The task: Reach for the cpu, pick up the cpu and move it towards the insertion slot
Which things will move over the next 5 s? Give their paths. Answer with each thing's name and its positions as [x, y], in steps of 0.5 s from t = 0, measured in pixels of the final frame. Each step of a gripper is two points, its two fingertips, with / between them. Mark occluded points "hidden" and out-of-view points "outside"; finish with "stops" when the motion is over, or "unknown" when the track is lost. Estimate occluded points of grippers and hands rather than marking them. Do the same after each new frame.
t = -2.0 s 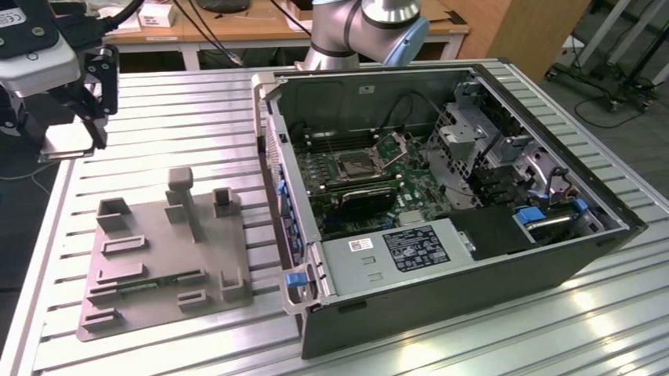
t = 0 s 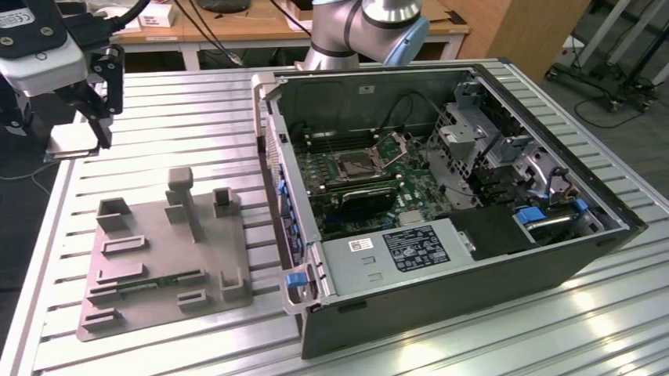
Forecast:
silver square CPU: [72, 140] [73, 140] [75, 140] [76, 140] [77, 140] [79, 140] [80, 140] [82, 140] stops
gripper: [107, 139]/[56, 144] [109, 139]/[58, 144] [110, 139]/[59, 144] [111, 139]/[60, 143] [112, 139]/[61, 143] [113, 139]/[63, 143] [115, 138]/[64, 143] [116, 138]/[65, 143] stops

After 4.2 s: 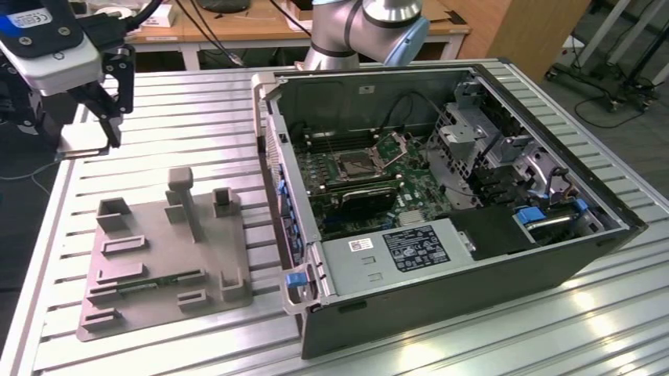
silver square CPU: [84, 139] [86, 139] [88, 139] [90, 139] [92, 139] [94, 139] [96, 138] [98, 138] [100, 138] stops
gripper: [117, 138]/[67, 143] [119, 138]/[68, 143] [121, 138]/[71, 142] [123, 138]/[73, 142] [125, 138]/[75, 142] [127, 137]/[77, 142] [129, 137]/[80, 142] [132, 137]/[82, 142] [133, 137]/[84, 141] stops

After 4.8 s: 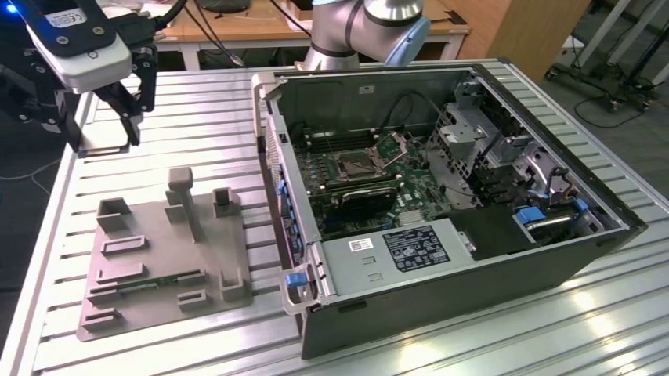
silver square CPU: [103, 138] [105, 137] [107, 137] [110, 137] [112, 137] [114, 137] [116, 137] [118, 136] [121, 136] stops
gripper: [136, 137]/[87, 141] [138, 136]/[89, 141] [140, 136]/[91, 141] [142, 136]/[94, 141] [144, 136]/[96, 140] [146, 136]/[98, 140] [148, 136]/[100, 140] [150, 136]/[102, 140] [153, 135]/[105, 140] stops

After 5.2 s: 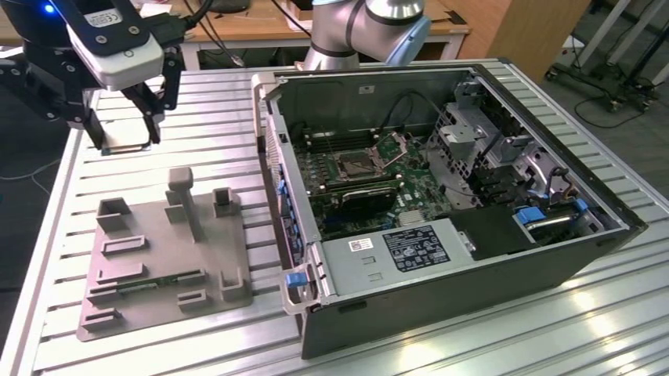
silver square CPU: [125, 136] [127, 135] [128, 135] [130, 135] [132, 135] [134, 135] [136, 134] [138, 134] [140, 134] stops
gripper: [157, 135]/[109, 139] [159, 135]/[111, 139] [160, 135]/[113, 139] [162, 135]/[115, 139] [164, 134]/[117, 139] [166, 134]/[118, 139] [167, 134]/[120, 138] [169, 134]/[122, 138] stops

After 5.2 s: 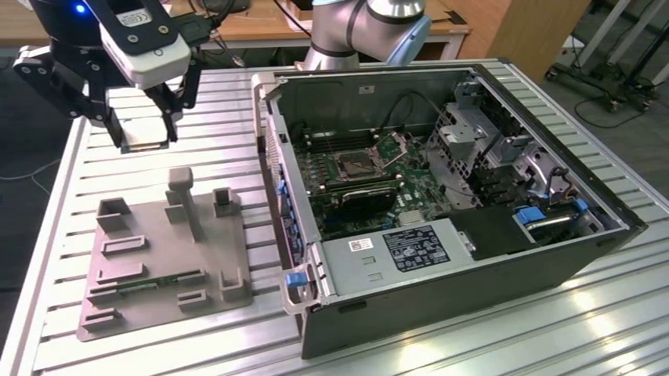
silver square CPU: [144, 134] [146, 134] [148, 133] [149, 133] [151, 133] [153, 133] [155, 133] [157, 133] stops
gripper: [174, 134]/[128, 138] [176, 133]/[130, 138] [178, 133]/[132, 138] [179, 133]/[133, 137] [181, 133]/[135, 137] [183, 133]/[137, 137] [184, 133]/[139, 137] [186, 133]/[140, 137] stops

